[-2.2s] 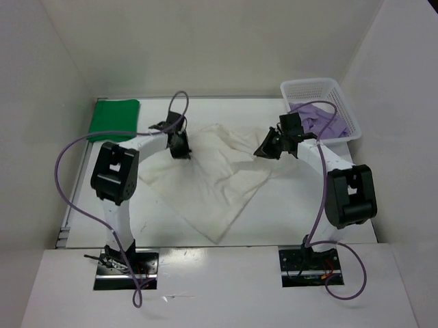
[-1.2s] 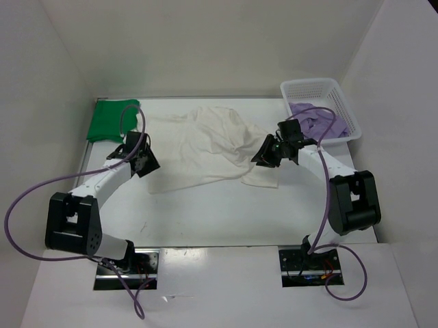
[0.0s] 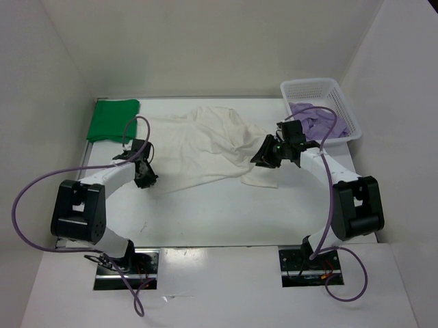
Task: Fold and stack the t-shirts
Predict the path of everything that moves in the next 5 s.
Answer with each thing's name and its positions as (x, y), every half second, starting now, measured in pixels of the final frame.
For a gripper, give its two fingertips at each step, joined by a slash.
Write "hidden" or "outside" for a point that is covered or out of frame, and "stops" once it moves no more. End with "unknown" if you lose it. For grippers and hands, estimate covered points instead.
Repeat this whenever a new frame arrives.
robot's left gripper: (149, 185)/(152, 184) (154, 190)/(154, 189) (151, 195)/(159, 186) (157, 183)/(162, 180) (143, 163)/(143, 163) (135, 151)/(135, 151) (135, 177)/(142, 169) (143, 204)/(146, 197) (140, 205)/(141, 199) (140, 196)/(141, 194) (129, 159)/(129, 159)
robot's right gripper: (251, 161)/(255, 164) (254, 172)/(259, 175) (275, 169)/(281, 174) (277, 184)/(282, 189) (273, 179)/(273, 179) (256, 180)/(263, 181) (271, 182)/(271, 182) (265, 179)/(266, 180) (263, 180)/(264, 181) (262, 181)/(263, 182) (269, 183)/(277, 188)

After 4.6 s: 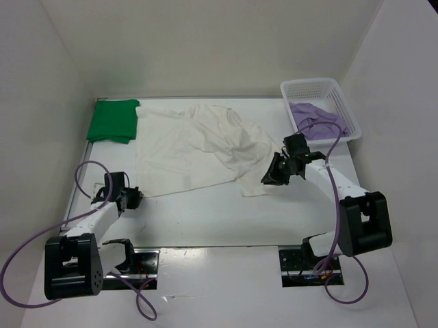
white t-shirt: (203, 150) (209, 146) (209, 146) (209, 146) (209, 144) (217, 129) (234, 107) (221, 89) (208, 72) (210, 116) (214, 149)
robot's left gripper: (141, 196)/(141, 195) (129, 156)/(129, 156) (132, 156)/(132, 156) (136, 154)/(136, 154) (142, 155)/(142, 155) (128, 89)/(128, 89) (93, 44)/(93, 44) (124, 82)/(124, 82) (86, 33)/(86, 33) (123, 130)/(123, 130) (130, 176)/(130, 176)
robot's right gripper: (262, 181)/(263, 182) (270, 184)/(278, 189) (276, 193)/(281, 198) (279, 195)/(282, 198) (278, 192)/(278, 192) (326, 80)/(326, 80) (350, 16)/(350, 16) (278, 48)/(278, 48) outside (283, 142)/(283, 142) (283, 188)/(283, 188)

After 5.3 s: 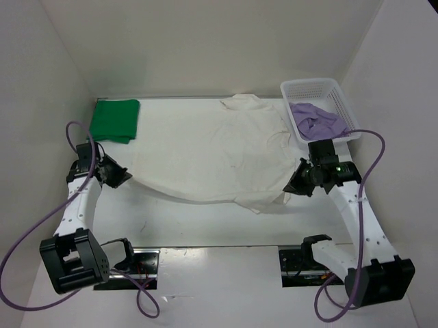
white t-shirt: (214, 152) (215, 144) (215, 142) (215, 140) (215, 140) (215, 140) (215, 140) (214, 150) (214, 156) stops
robot's left gripper: (130, 175)/(130, 175) (130, 161)/(130, 161) (132, 155)/(132, 155) (131, 153)/(133, 149) (126, 159)/(129, 153) (134, 178)/(137, 173) (136, 175)/(136, 175) (132, 189)/(132, 189) (129, 206)/(137, 186) (152, 174)/(154, 172) (182, 185)/(185, 183)
robot's right gripper: (284, 189)/(284, 189) (276, 144)/(276, 144) (273, 129)/(273, 129) (270, 128)/(270, 128) (277, 138)/(277, 138) (286, 169)/(291, 174) (289, 172)/(289, 172) (299, 182)/(299, 182) (296, 183)/(304, 194) (266, 176)/(266, 176) (255, 178)/(259, 182)

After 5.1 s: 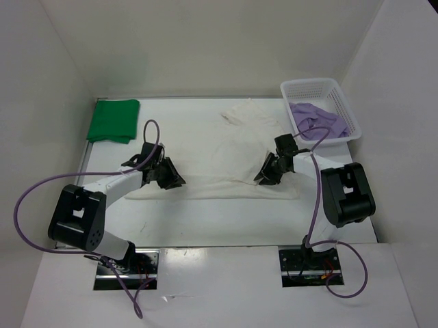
white t-shirt: (214, 156) (214, 156) (214, 156) (214, 156) (214, 156) (214, 159) (213, 166) (213, 170) stops
robot's left gripper: (181, 184)/(185, 182) (177, 186)/(180, 184) (173, 186)/(176, 184) (172, 184)/(175, 182) (172, 181)/(175, 179) (179, 184)/(182, 182) (177, 205)/(178, 204) (166, 186)/(168, 184) (144, 130)/(146, 129) (137, 132)/(142, 129) (136, 133)/(141, 130)
robot's right gripper: (255, 180)/(259, 182) (256, 183)/(256, 183) (251, 169)/(251, 169) (232, 151)/(233, 151) (234, 155)/(234, 155) (247, 185)/(247, 185) (248, 195)/(248, 195) (249, 193)/(250, 194) (237, 159)/(237, 159) (234, 155)/(234, 155) (236, 155)/(236, 155)

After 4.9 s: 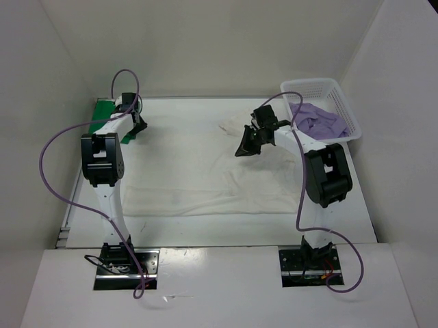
white t-shirt: (213, 170) (213, 170) (213, 170) (213, 170) (213, 170) (213, 170) (213, 171) (214, 179) (213, 185) stops
robot's left gripper: (136, 133)/(141, 130) (136, 135)/(141, 132) (139, 133)/(139, 133) (142, 137)/(142, 137) (145, 137)/(145, 137) (145, 135)/(145, 135) (138, 132)/(138, 132) (129, 149)/(129, 149) (123, 163)/(123, 163) (121, 175)/(127, 169) (140, 168)/(147, 162)
robot's right gripper: (236, 155)/(236, 155) (240, 128)/(243, 130) (243, 104)/(250, 107) (246, 107)/(255, 111) (245, 107)/(248, 109) (245, 106)/(245, 106) (254, 102)/(254, 102) (273, 137)/(273, 137) (285, 168)/(285, 168) (285, 188)/(288, 189) (257, 172)/(259, 173)

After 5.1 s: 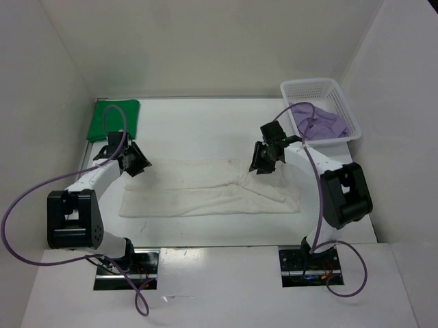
white t-shirt: (213, 187) (213, 187) (212, 188) (212, 189) (210, 192) (209, 196) stops
robot's left gripper: (143, 169)/(150, 164) (145, 170)/(152, 165) (145, 170)/(152, 165) (145, 170)/(152, 165) (145, 170)/(152, 164) (146, 169)/(153, 164) (147, 169)/(153, 163) (148, 166)/(154, 160) (164, 159)/(170, 155) (168, 166)/(174, 161) (144, 170)/(149, 163)
robot's right gripper: (251, 170)/(257, 172) (247, 165)/(253, 167) (247, 169)/(250, 169) (250, 175)/(250, 175) (243, 186)/(250, 188) (246, 187)/(246, 187) (242, 195)/(242, 195) (228, 216)/(230, 216) (244, 185)/(244, 185) (274, 173)/(274, 173) (284, 170)/(285, 170)

